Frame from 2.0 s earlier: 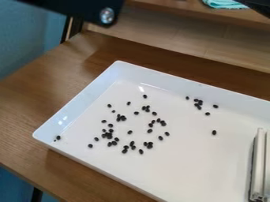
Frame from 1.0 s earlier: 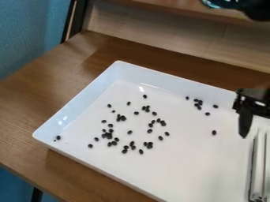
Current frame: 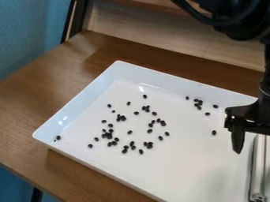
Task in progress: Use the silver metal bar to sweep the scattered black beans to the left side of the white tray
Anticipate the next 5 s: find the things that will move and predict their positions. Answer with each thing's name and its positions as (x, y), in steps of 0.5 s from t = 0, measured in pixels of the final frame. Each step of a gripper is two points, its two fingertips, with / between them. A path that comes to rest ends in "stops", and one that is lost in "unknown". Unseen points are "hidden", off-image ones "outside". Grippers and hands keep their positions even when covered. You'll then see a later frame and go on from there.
silver metal bar: (261, 164) (261, 164) (256, 163) (241, 157) (218, 151) (185, 143) (143, 130) (104, 117) (93, 104) (131, 96) (185, 102)
black beans: (140, 124) (140, 124) (140, 124) (140, 124) (140, 124) (137, 123) (132, 122) (116, 119) (106, 118) stops
black robot gripper: (238, 154)/(268, 161) (244, 166)/(268, 171) (243, 171)/(266, 174) (229, 163)/(252, 166) (207, 158)/(228, 160) (175, 148)/(195, 151) (133, 135)/(151, 138) (93, 119)/(110, 123) (80, 105)/(97, 109) (118, 99)/(136, 102) (175, 108)/(193, 111)

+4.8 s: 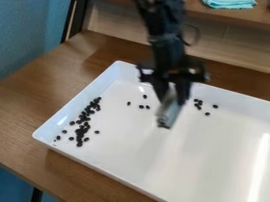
silver metal bar: (174, 97) (203, 108) (222, 119) (226, 126) (223, 125) (214, 122) (194, 116) (171, 109) (146, 102) (127, 99) (138, 94)
black beans: (106, 117) (106, 117) (106, 117) (106, 117) (106, 117) (106, 117) (104, 117) (101, 116) (97, 115) stops
black robot gripper: (163, 103)/(181, 106) (192, 115)/(211, 118) (212, 126)/(231, 130) (215, 133)/(235, 137) (213, 132)/(233, 136) (205, 129)/(224, 133) (185, 122)/(203, 125) (163, 114)/(179, 117) (136, 106)/(152, 109) (116, 103)/(132, 105) (127, 98)/(144, 100)

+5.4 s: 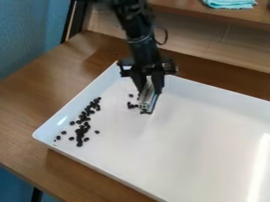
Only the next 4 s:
silver metal bar: (151, 88) (151, 99) (146, 98) (141, 98) (107, 91) (97, 93) (111, 100) (175, 119) (244, 147)
black beans: (96, 116) (96, 116) (95, 116) (95, 116) (87, 115) (86, 116) stops
black robot gripper: (141, 93)/(158, 94) (142, 104)/(159, 107) (137, 103)/(154, 106) (132, 102)/(149, 105) (96, 94)/(112, 97) (85, 94)/(102, 98) (99, 100)/(117, 105) (164, 122)/(183, 127) (232, 152)/(252, 157)

